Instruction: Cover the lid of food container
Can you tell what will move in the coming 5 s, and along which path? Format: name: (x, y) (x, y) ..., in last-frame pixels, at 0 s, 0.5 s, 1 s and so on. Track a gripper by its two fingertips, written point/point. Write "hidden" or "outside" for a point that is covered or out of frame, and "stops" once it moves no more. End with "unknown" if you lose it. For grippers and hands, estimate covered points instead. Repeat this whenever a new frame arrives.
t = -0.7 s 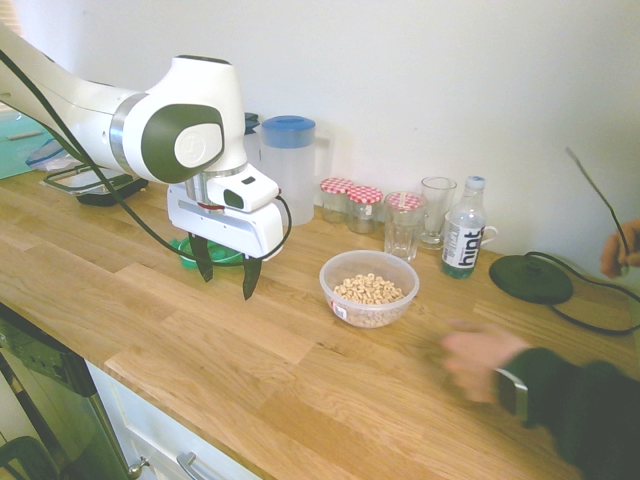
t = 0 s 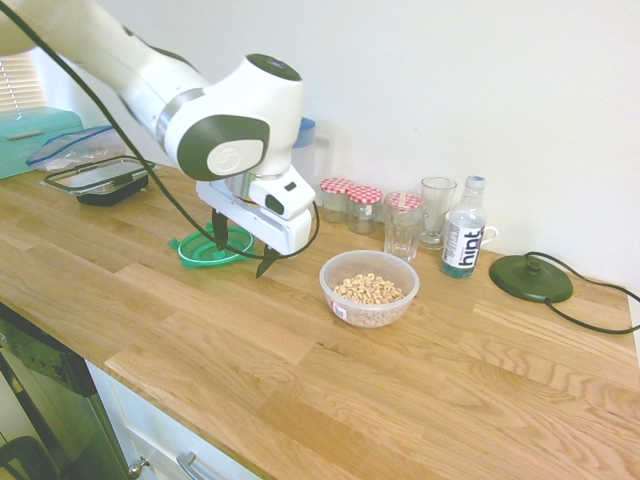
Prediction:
green plastic lid: (215, 246) (215, 246) (215, 246) (215, 246) (215, 246) (214, 246) (214, 246) (213, 246) (206, 244) (204, 239) (200, 222)
gripper: (259, 273)/(226, 249) (265, 268)/(235, 242) (259, 263)/(230, 236) (259, 265)/(230, 238) (255, 266)/(227, 240) (246, 255)/(223, 227) (244, 254)/(223, 224) (245, 259)/(227, 232) (234, 258)/(226, 244) (228, 254)/(226, 251) (228, 219)/(227, 218)

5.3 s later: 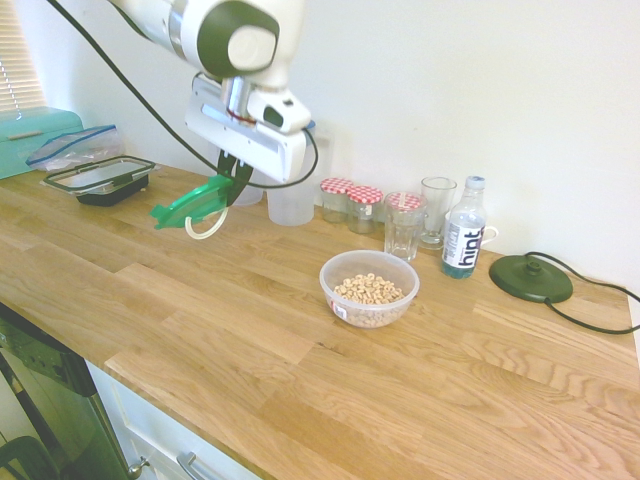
green plastic lid: (197, 203) (246, 189) (292, 170) (357, 191) (383, 217) (380, 237) (375, 246) (368, 250) (370, 252) (373, 254) (374, 257)
gripper: (231, 205)/(229, 204) (277, 170)/(275, 170) (321, 136)/(320, 137) (364, 144)/(363, 147) (376, 169)/(375, 171) (373, 195)/(373, 197) (368, 207)/(368, 209) (360, 213)/(360, 214) (362, 214)/(362, 216) (368, 221)/(368, 223) (369, 222)/(369, 223)

